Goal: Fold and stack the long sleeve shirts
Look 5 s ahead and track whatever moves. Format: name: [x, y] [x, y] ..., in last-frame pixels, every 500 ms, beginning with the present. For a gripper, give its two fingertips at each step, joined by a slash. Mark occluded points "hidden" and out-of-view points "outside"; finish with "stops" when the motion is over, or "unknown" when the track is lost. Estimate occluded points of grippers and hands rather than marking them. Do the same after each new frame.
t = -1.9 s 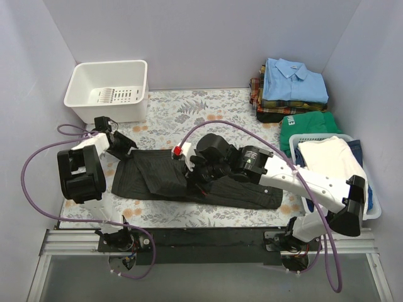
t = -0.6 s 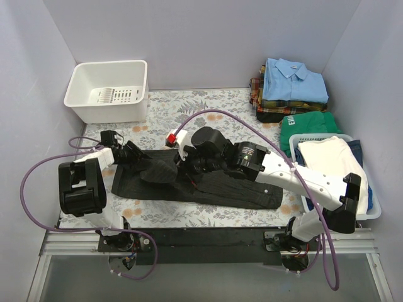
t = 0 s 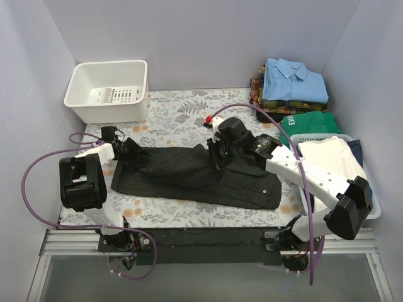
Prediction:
robot's left gripper: [145, 165]/[150, 157] [140, 155]/[146, 147] [150, 151]/[156, 143] [154, 162]/[160, 155] stops
robot's right gripper: [208, 163]/[208, 163] [219, 157]/[219, 157] [215, 165]/[215, 165] [192, 178]/[196, 175] [202, 178]/[210, 173] [206, 181]/[214, 177] [208, 177]/[216, 174] [211, 174]/[211, 174] [234, 163]/[234, 163] [260, 172]/[260, 172] [261, 162]/[261, 162]

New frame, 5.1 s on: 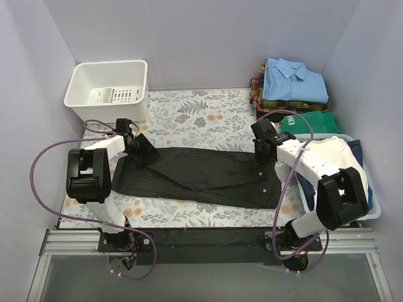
dark pinstriped long sleeve shirt: [196, 176] [196, 175] [197, 175] [197, 174] [203, 173] [210, 170] [221, 162] [228, 157] [225, 155] [218, 152] [203, 146]
robot's left gripper: [153, 162]/[159, 155] [147, 159]/[156, 149] [155, 157]/[165, 150] [159, 166]/[169, 160] [160, 157]/[170, 152] [176, 153]/[187, 150] [200, 136]/[209, 133] [209, 118]/[220, 114] [187, 108]/[202, 105] [174, 136]/[190, 132] [161, 147]/[178, 141]
robot's right gripper: [261, 163]/[262, 163] [257, 144]/[274, 146] [241, 150]/[255, 149] [234, 149]/[246, 148] [234, 155]/[245, 154] [246, 172]/[259, 171] [247, 175]/[259, 174] [242, 151]/[255, 150] [232, 171]/[243, 167] [213, 184]/[223, 179] [195, 170]/[208, 165]

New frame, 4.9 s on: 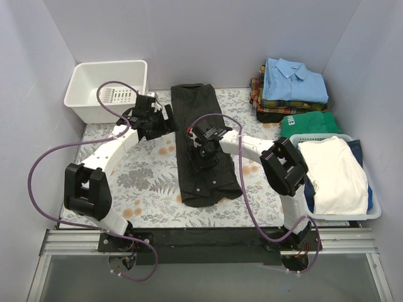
dark pinstriped long sleeve shirt: [203, 146] [203, 146] [203, 146] [203, 146] [203, 146] [203, 147] [204, 154] [204, 157] [203, 143] [203, 133] [203, 129]
robot's left gripper: [162, 136]/[179, 130] [166, 178]/[181, 169] [172, 190]/[184, 181] [181, 187]/[191, 180] [183, 187]/[188, 183] [184, 186]/[184, 186] [179, 191]/[179, 191] [178, 190]/[178, 190] [181, 166]/[181, 166] [182, 140]/[182, 140] [181, 137]/[181, 137]
robot's right gripper: [194, 174]/[206, 170] [220, 166]/[235, 163] [228, 174]/[242, 172] [226, 181]/[238, 181] [226, 178]/[234, 179] [231, 182]/[231, 182] [231, 190]/[231, 190] [229, 190]/[229, 190] [223, 167]/[223, 167] [224, 147]/[224, 147] [222, 142]/[222, 142]

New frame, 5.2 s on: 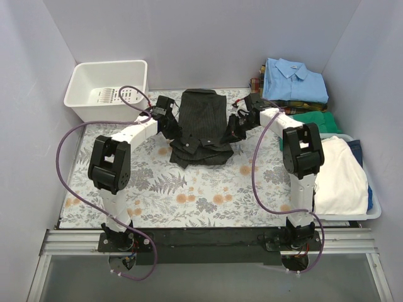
robot's left gripper: [180, 136]/[181, 135] [169, 123]/[178, 117] [161, 152]/[172, 146] [169, 163]/[176, 159] [178, 143]/[185, 139] [180, 135]/[189, 130] [188, 106]/[198, 101] [193, 106]/[202, 101] [175, 83]/[185, 77] [174, 132]/[184, 127] [176, 160]/[187, 154]
robot's right gripper: [220, 142]/[222, 142] [223, 129]/[229, 133] [234, 149]/[242, 152] [230, 154]/[237, 155] [218, 139]/[225, 140] [213, 121]/[220, 123] [225, 109]/[232, 112] [223, 121]/[230, 122] [202, 132]/[209, 132] [209, 117]/[216, 118] [216, 116]/[223, 117]

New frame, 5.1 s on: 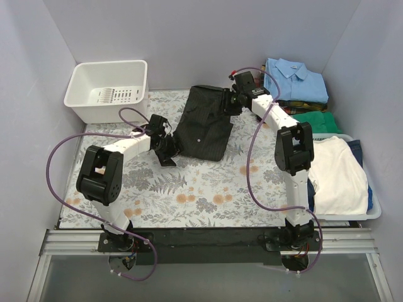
dark pinstriped long sleeve shirt: [204, 124] [205, 123] [207, 123] [208, 122] [195, 135] [181, 147] [185, 149] [195, 155] [204, 161] stops
robot's left gripper: [178, 164]/[189, 157] [194, 165]/[204, 154] [197, 160]/[205, 149] [202, 154]/[202, 154] [168, 172]/[168, 172] [143, 171]/[155, 164] [148, 162]/[158, 154] [152, 146]/[161, 139] [167, 139]/[176, 132] [176, 148]/[186, 142] [176, 153]/[186, 147]
robot's right gripper: [218, 112]/[225, 114] [224, 107]/[231, 109] [229, 107]/[236, 109] [230, 113]/[237, 114] [228, 117]/[235, 119] [211, 129]/[217, 129] [216, 143]/[222, 144] [228, 178]/[234, 178] [214, 146]/[226, 145] [200, 139]/[208, 142] [196, 137]/[204, 141]

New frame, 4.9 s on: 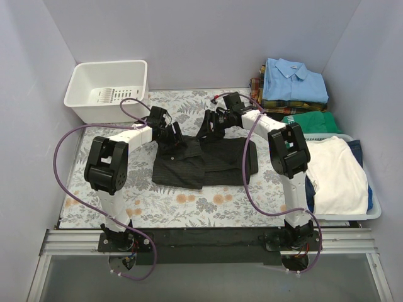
robot's left gripper: [176, 153]/[186, 147] [176, 153]/[186, 148] [176, 153]/[186, 148] [177, 153]/[187, 148] [179, 145]/[190, 140] [163, 145]/[174, 138] [155, 166]/[167, 159] [151, 162]/[164, 154] [158, 160]/[168, 153] [165, 155]/[165, 155] [160, 140]/[160, 140]
robot's right gripper: [196, 137]/[204, 140] [199, 138]/[207, 142] [189, 132]/[196, 136] [190, 129]/[194, 131] [208, 129]/[215, 130] [193, 141]/[198, 139] [196, 153]/[198, 153] [201, 156]/[202, 156] [201, 156]/[202, 156] [201, 157]/[202, 157] [208, 151]/[212, 151]

